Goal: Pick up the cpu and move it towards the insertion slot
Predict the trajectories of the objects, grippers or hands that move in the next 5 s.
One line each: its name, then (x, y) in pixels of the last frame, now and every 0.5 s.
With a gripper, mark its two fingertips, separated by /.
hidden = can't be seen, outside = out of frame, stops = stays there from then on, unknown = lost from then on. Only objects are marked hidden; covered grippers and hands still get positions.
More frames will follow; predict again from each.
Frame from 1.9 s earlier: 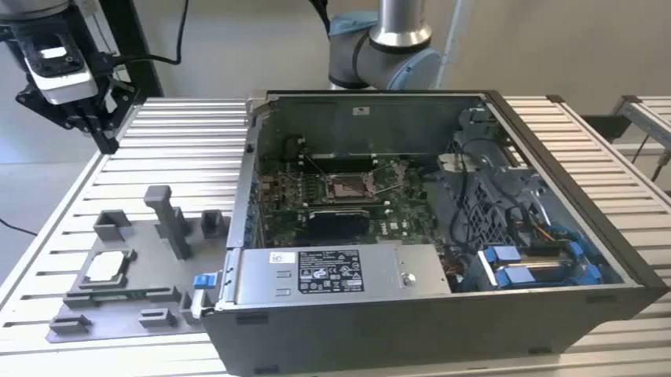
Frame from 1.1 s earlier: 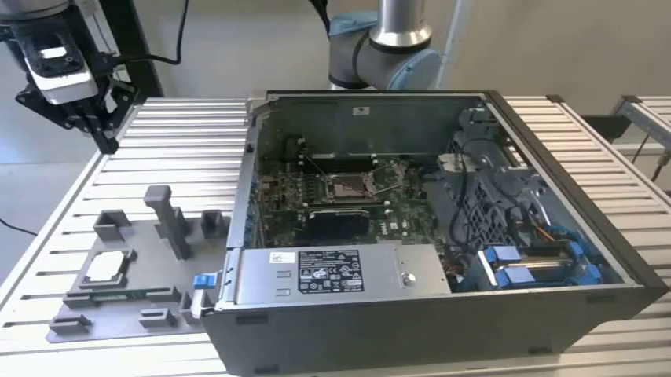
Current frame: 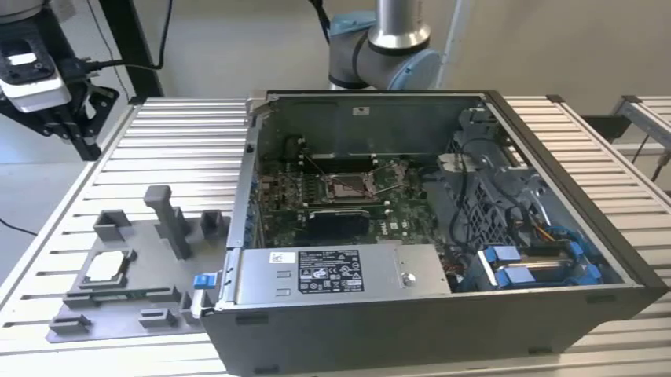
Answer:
gripper: (91, 152)/(91, 152) (81, 159)/(81, 159) (72, 166)/(72, 166) (70, 168)/(70, 168) (70, 168)/(70, 168) (103, 160)/(26, 161) (103, 160)/(26, 161) (103, 160)/(26, 161) (103, 161)/(26, 161) (103, 165)/(27, 166) (104, 171)/(29, 172)

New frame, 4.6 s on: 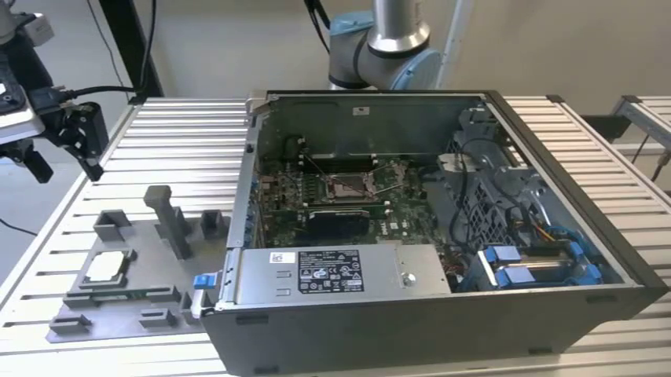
gripper: (103, 166)/(28, 167) (105, 172)/(30, 173) (106, 177)/(32, 178) (108, 182)/(35, 183) (109, 187)/(38, 188) (110, 191)/(39, 192) (110, 194)/(40, 195) (111, 198)/(41, 200) (113, 203)/(44, 205) (112, 214)/(43, 215) (112, 223)/(44, 225)

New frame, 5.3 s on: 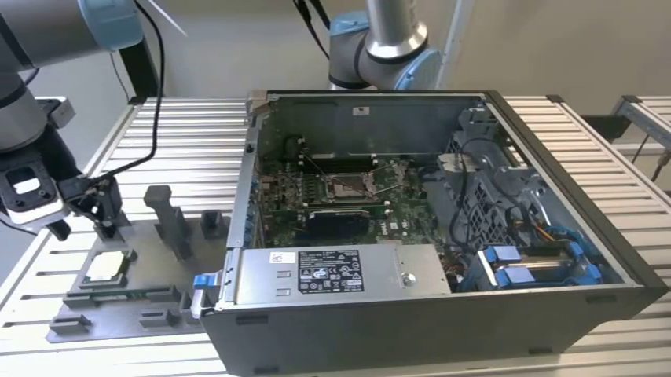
gripper: (114, 226)/(46, 228) (117, 230)/(49, 233) (119, 235)/(52, 237) (121, 240)/(56, 242) (123, 244)/(58, 247) (125, 247)/(60, 252) (125, 252)/(60, 256) (126, 254)/(62, 259) stops

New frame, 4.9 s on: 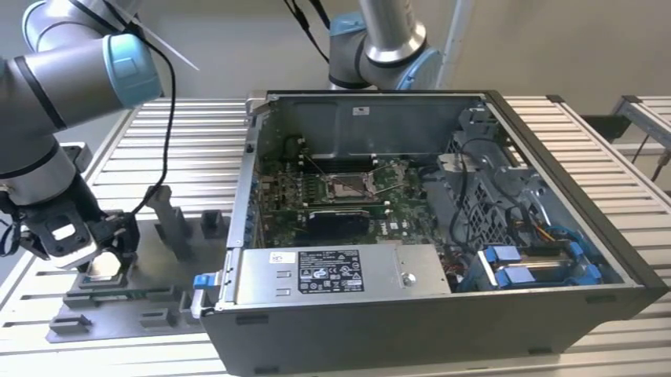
gripper: (129, 256)/(65, 262) (128, 258)/(64, 264) (127, 261)/(62, 267) (127, 261)/(63, 267) (127, 261)/(63, 267) (127, 261)/(63, 266) (127, 261)/(63, 266) (127, 261)/(63, 266) (127, 261)/(63, 266) (99, 268)/(99, 268) (99, 268)/(99, 268)

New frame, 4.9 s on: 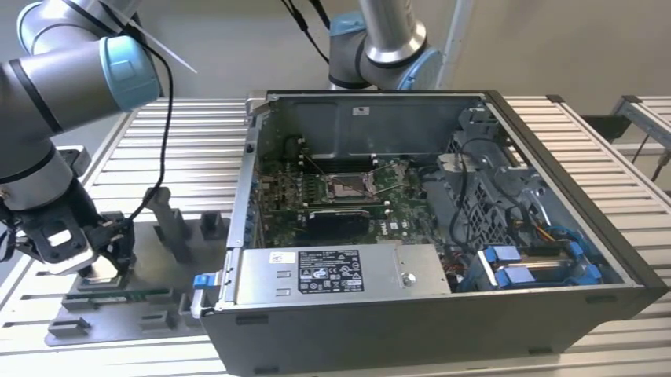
square silver CPU: (104, 268) (103, 267) (99, 262) (92, 253) (84, 244) (76, 235) (68, 225) (58, 214) (48, 202) (37, 190) (28, 179)
gripper: (99, 268)/(99, 268) (99, 268)/(99, 268) (96, 264)/(96, 264) (90, 255)/(90, 255) (84, 246)/(84, 246) (77, 236)/(77, 236) (69, 225)/(69, 225) (61, 214)/(61, 214) (52, 201)/(52, 201) (43, 188)/(43, 188) (34, 175)/(34, 175)

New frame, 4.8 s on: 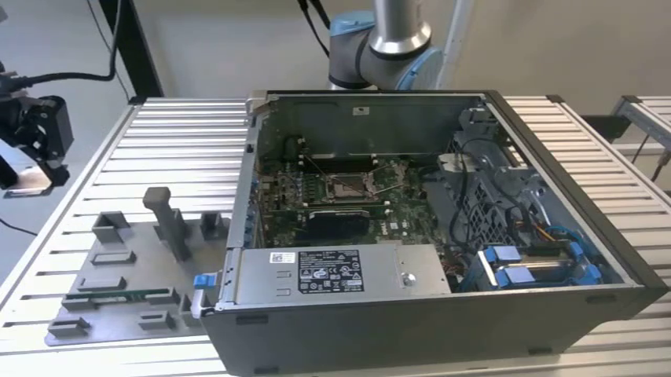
square silver CPU: (29, 181) (25, 177) (22, 173) (30, 171) (45, 169) (65, 167) (87, 166) (104, 165) (120, 164) (133, 164) (145, 164)
gripper: (37, 179)/(37, 179) (33, 173)/(33, 173) (31, 171)/(31, 171) (35, 170)/(35, 170) (54, 168)/(54, 168) (76, 167)/(76, 167) (97, 167)/(97, 167) (116, 167)/(116, 167) (129, 167)/(129, 167) (142, 167)/(142, 167) (155, 167)/(155, 167)

